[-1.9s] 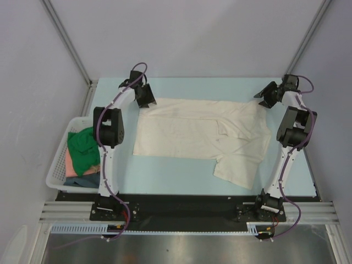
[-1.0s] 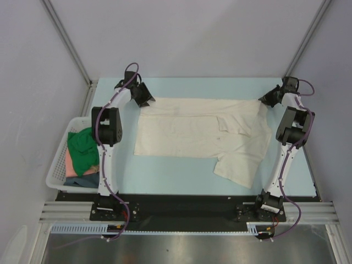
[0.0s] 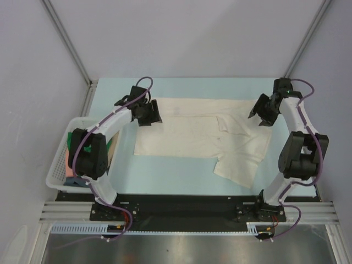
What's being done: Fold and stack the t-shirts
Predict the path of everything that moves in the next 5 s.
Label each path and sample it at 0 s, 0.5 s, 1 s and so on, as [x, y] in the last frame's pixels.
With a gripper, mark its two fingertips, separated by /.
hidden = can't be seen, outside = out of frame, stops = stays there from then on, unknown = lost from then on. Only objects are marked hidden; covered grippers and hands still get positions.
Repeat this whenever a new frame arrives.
cream t-shirt: [206, 134] [206, 134] [206, 134] [206, 134] [206, 134] [206, 134] [206, 134] [206, 134] [206, 129] [205, 123] [204, 119]
robot's left gripper: [151, 124]/[161, 121] [137, 142]/[142, 140] [129, 155]/[135, 152] [131, 155]/[138, 151] [135, 154]/[136, 153] [135, 152]/[135, 152] [136, 150]/[136, 150] [136, 149]/[136, 149] [136, 140]/[136, 140] [137, 124]/[137, 124] [139, 117]/[139, 117]
robot's right gripper: [250, 118]/[260, 124] [246, 146]/[256, 154] [246, 148]/[256, 157] [246, 150]/[255, 158] [250, 153]/[260, 162] [254, 170]/[259, 175] [251, 170]/[255, 175] [254, 173]/[254, 173] [260, 148]/[260, 148] [257, 123]/[257, 123] [254, 115]/[254, 115]

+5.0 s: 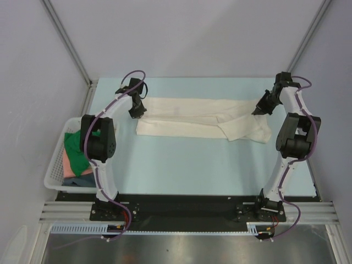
robot's left gripper: [139, 117]/[139, 117] [138, 119]/[138, 119] [138, 116]/[138, 116] [139, 117]/[139, 117] [135, 117]/[141, 115] [139, 115]/[146, 112] [152, 126]/[158, 124] [148, 127]/[153, 125] [145, 129]/[150, 127] [144, 130]/[150, 128] [143, 128]/[149, 126]
robot's right gripper: [254, 114]/[254, 114] [250, 110]/[250, 110] [249, 108]/[249, 108] [249, 107]/[249, 107] [247, 106]/[250, 108] [261, 110]/[269, 116] [261, 131]/[271, 137] [261, 133]/[270, 137] [265, 129]/[267, 130] [265, 126]/[268, 127] [270, 128]/[281, 138]

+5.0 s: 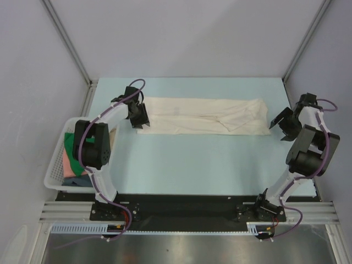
robot's left gripper: [143, 128]/[149, 126] [144, 126]/[150, 124] [143, 129]/[149, 127] [141, 132]/[148, 129] [149, 123]/[157, 121] [153, 122]/[161, 120] [154, 121]/[162, 119] [152, 119]/[160, 116] [151, 123]/[158, 120] [150, 123]/[157, 121] [149, 126]/[156, 123]
robot's right gripper: [270, 128]/[280, 139] [260, 130]/[266, 140] [265, 134]/[266, 135] [268, 133]/[274, 142] [251, 114]/[257, 121] [245, 119]/[249, 126] [244, 110]/[244, 110] [239, 102]/[239, 102] [235, 97]/[235, 98] [246, 103]/[252, 111] [219, 121]/[219, 122]

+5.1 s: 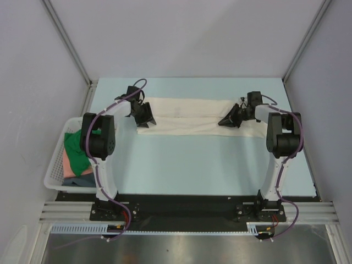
robot's right gripper: [219, 123]/[220, 124] [233, 127]/[234, 128] [252, 132]/[253, 135] [257, 125]/[260, 134] [234, 96]/[242, 104] [230, 100]/[234, 105] [228, 110]/[231, 113] [230, 111]/[231, 111] [228, 120]/[228, 120] [232, 124]/[232, 125] [232, 121]/[238, 129]

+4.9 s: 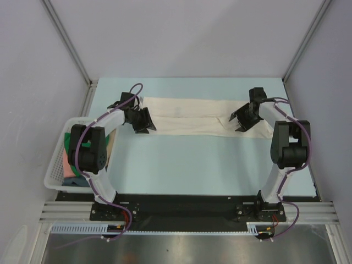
robot's left gripper: [149, 132]/[155, 129] [151, 131]/[158, 129] [175, 124]/[182, 122] [210, 125]/[216, 123] [219, 129]/[225, 127] [228, 125]/[231, 123] [229, 125]/[229, 125] [227, 127]/[227, 127] [218, 128]/[224, 125] [216, 116]/[222, 114] [216, 120]/[221, 118]
robot's right gripper: [231, 121]/[236, 130] [241, 106]/[248, 113] [242, 111]/[249, 120] [241, 111]/[246, 121] [241, 112]/[245, 121] [242, 114]/[244, 120] [245, 118]/[245, 118] [247, 121]/[247, 122] [252, 122]/[257, 128] [249, 106]/[255, 112] [248, 102]/[253, 107]

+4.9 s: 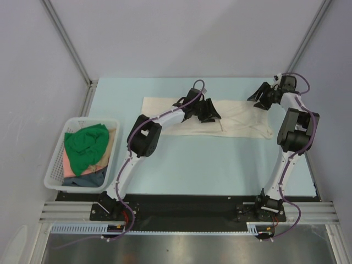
cream t-shirt: [205, 118] [205, 118] [205, 118] [205, 118] [205, 118] [205, 118] [205, 118] [205, 118] [205, 118] [205, 116] [210, 111]
robot's left gripper: [215, 121]/[221, 118] [219, 121]/[221, 119] [219, 121]/[221, 119] [220, 119]/[220, 119] [217, 121]/[220, 118] [207, 116]/[213, 114] [154, 122]/[163, 121] [147, 135]/[154, 134] [140, 135]/[149, 132] [139, 134]/[150, 130] [148, 127]/[162, 124]
robot's right gripper: [248, 100]/[254, 106] [247, 106]/[252, 110] [246, 109]/[250, 112] [250, 112]/[250, 112] [250, 112]/[251, 112] [261, 105]/[270, 112] [258, 125]/[266, 137] [256, 133]/[263, 145] [257, 133]/[263, 144] [261, 129]/[262, 129] [266, 93]/[271, 99]

